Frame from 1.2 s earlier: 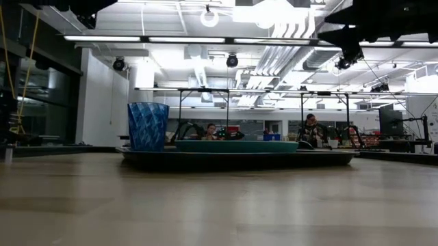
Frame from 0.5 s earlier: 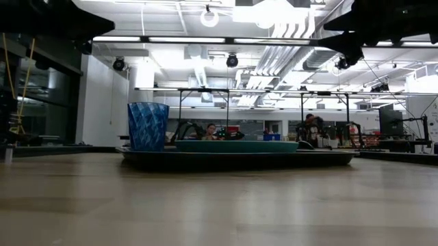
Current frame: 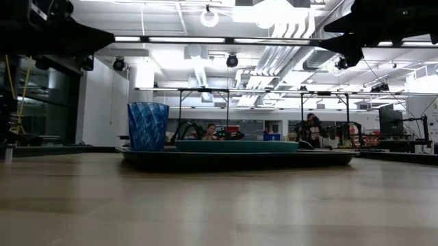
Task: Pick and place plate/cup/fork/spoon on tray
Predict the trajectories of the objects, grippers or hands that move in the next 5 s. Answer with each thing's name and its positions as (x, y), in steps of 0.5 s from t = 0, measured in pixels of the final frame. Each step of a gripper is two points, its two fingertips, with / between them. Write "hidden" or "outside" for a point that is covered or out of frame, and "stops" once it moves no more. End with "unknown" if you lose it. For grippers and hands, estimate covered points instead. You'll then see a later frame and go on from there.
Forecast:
robot's left gripper: (114, 38)/(114, 38) (110, 52)/(110, 52) (115, 56)/(115, 56) stops
robot's right gripper: (324, 31)/(318, 45) (324, 31)/(318, 46) (325, 34)/(320, 45) (328, 70)/(328, 71) (339, 56)/(339, 56) (349, 74)/(349, 74) stops

